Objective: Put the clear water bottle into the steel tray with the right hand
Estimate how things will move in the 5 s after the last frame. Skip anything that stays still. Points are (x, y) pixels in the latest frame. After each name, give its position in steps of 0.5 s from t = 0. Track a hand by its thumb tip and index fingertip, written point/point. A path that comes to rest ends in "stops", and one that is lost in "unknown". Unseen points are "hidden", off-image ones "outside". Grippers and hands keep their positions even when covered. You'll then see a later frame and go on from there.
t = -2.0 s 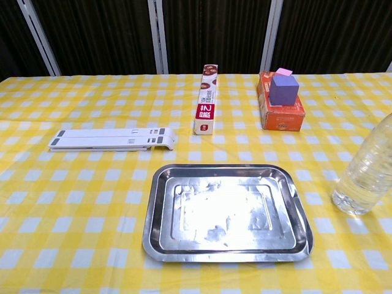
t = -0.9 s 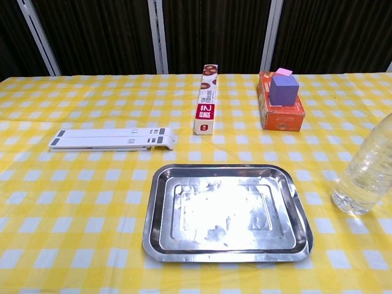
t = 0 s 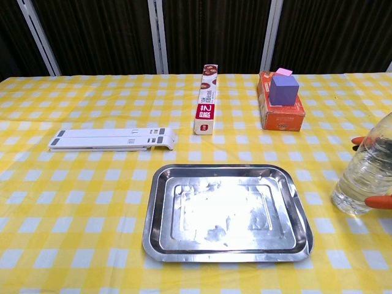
clear water bottle with white cap: (374, 164) (370, 157) (354, 147) (319, 121) (306, 76) hidden (332, 65) (345, 82) (358, 24) (333, 90) (252, 122)
right robot hand: (366, 202)/(353, 141) (337, 160)/(338, 152) (317, 153)/(318, 147) (271, 141)/(273, 134) (260, 88)/(263, 80) outside (289, 63)/(290, 54) (292, 117)/(292, 109) outside (287, 109)/(287, 101) (201, 159)/(206, 147)

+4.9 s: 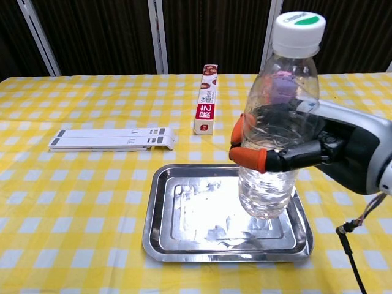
clear water bottle with white cap: (281, 119) (138, 134) (238, 130) (389, 146) (378, 109) (301, 101) (345, 109) (304, 134) (285, 129) (278, 163) (274, 170)
right robot hand: (231, 153)/(233, 142) (82, 181)/(97, 164) (197, 162)/(203, 149) (391, 111)/(391, 102) (349, 114)/(348, 104) (259, 126)/(261, 116) (301, 134)/(302, 125) (264, 150)/(266, 142) (246, 140)/(250, 133) (243, 171)/(247, 163) (242, 195)/(247, 149)

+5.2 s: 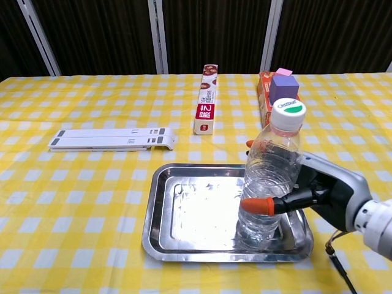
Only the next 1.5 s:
clear water bottle with white cap: (272, 173) (279, 173) (282, 174) (283, 174)
right robot hand: (242, 204)/(247, 144) (296, 189)/(287, 129) outside outside

